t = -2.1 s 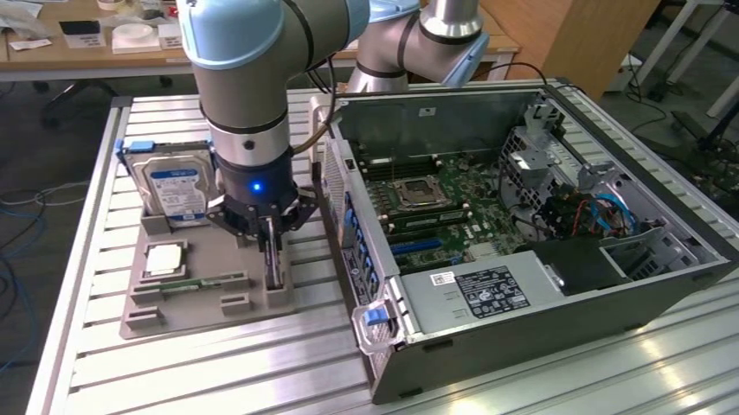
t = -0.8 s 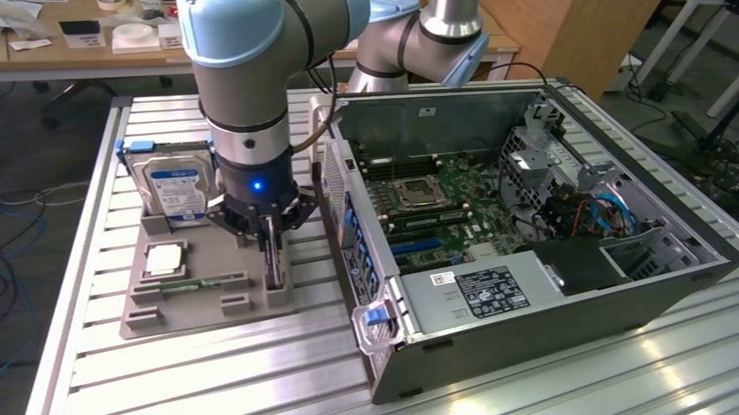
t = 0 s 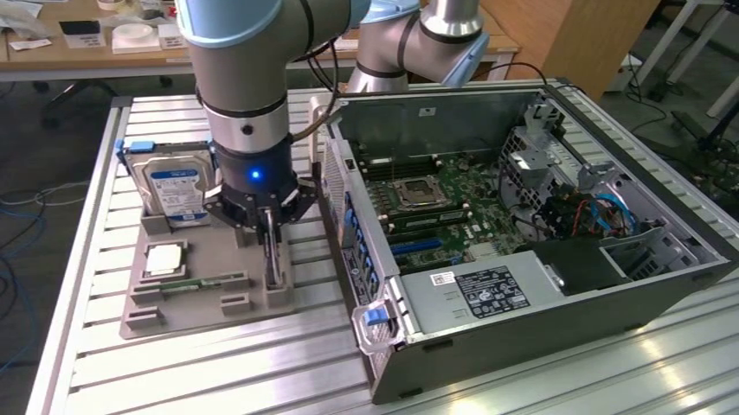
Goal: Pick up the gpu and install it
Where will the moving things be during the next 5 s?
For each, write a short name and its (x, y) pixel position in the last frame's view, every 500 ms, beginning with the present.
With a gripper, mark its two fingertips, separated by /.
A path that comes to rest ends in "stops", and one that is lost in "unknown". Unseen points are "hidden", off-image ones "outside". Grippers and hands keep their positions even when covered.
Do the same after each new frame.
graphics card: (271, 244) (270, 237) (269, 232) (268, 225) (267, 219) (267, 214) (266, 209) (265, 203) (265, 197) (264, 192) (264, 187)
black two-finger gripper: (261, 243)/(279, 241) (260, 237)/(278, 235) (259, 232)/(278, 229) (258, 225)/(277, 223) (257, 219)/(277, 217) (256, 214)/(276, 212) (255, 209)/(276, 206) (254, 203)/(275, 201) (253, 197)/(275, 195) (253, 192)/(275, 190) (252, 188)/(274, 186)

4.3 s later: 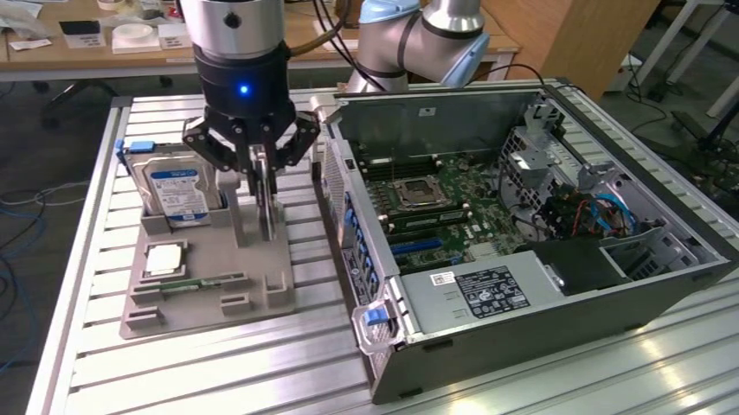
graphics card: (264, 194) (264, 189) (263, 184) (262, 177) (261, 170) (261, 163) (260, 156) (259, 153) (258, 149) (258, 146) (257, 144)
black two-finger gripper: (253, 194)/(275, 191) (252, 190)/(274, 187) (252, 186)/(274, 183) (251, 179)/(273, 176) (250, 172)/(272, 169) (249, 165)/(272, 162) (248, 158)/(271, 156) (248, 155)/(271, 153) (247, 152)/(271, 149) (246, 148)/(270, 146) (246, 146)/(270, 144)

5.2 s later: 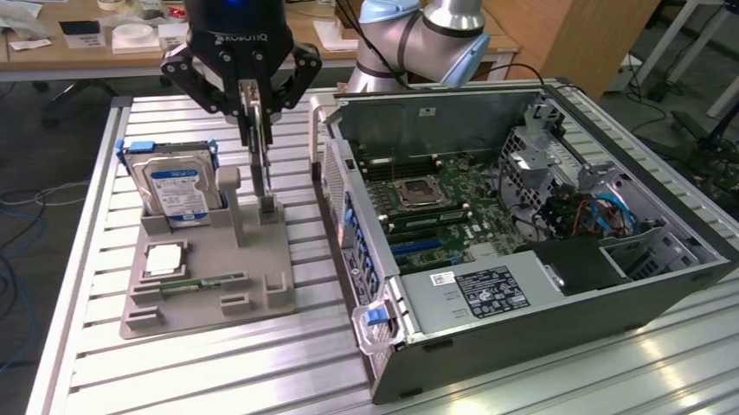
graphics card: (257, 143) (257, 143) (259, 143) (261, 143) (267, 142) (272, 141) (283, 140) (294, 139) (306, 138) (318, 138) (329, 136)
black two-finger gripper: (246, 145)/(270, 143) (246, 145)/(270, 143) (247, 145)/(271, 143) (249, 144)/(274, 142) (255, 144)/(279, 141) (260, 143)/(284, 141) (270, 142)/(294, 140) (282, 141)/(305, 139) (293, 140)/(316, 138) (305, 139)/(327, 136) (317, 138)/(339, 135)

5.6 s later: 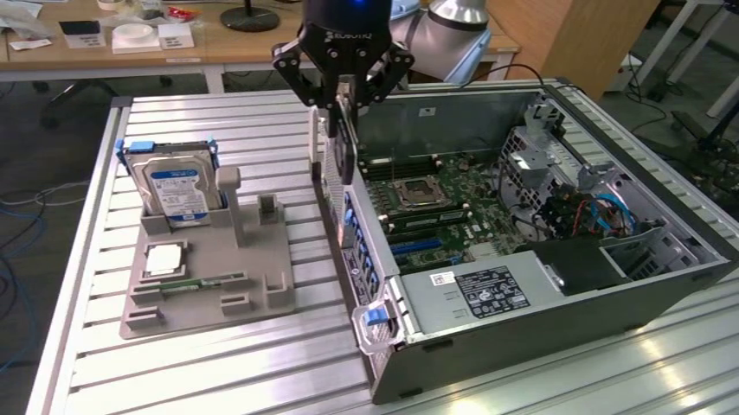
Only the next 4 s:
graphics card: (344, 135) (357, 134) (370, 133) (382, 132) (393, 131) (404, 130) (414, 130) (425, 129) (435, 128)
black two-finger gripper: (333, 136)/(353, 134) (345, 135)/(366, 133) (357, 134)/(378, 132) (370, 133)/(390, 131) (381, 132)/(401, 130) (391, 131)/(412, 129) (402, 131)/(422, 128) (412, 130)/(433, 128) (423, 129)/(443, 127)

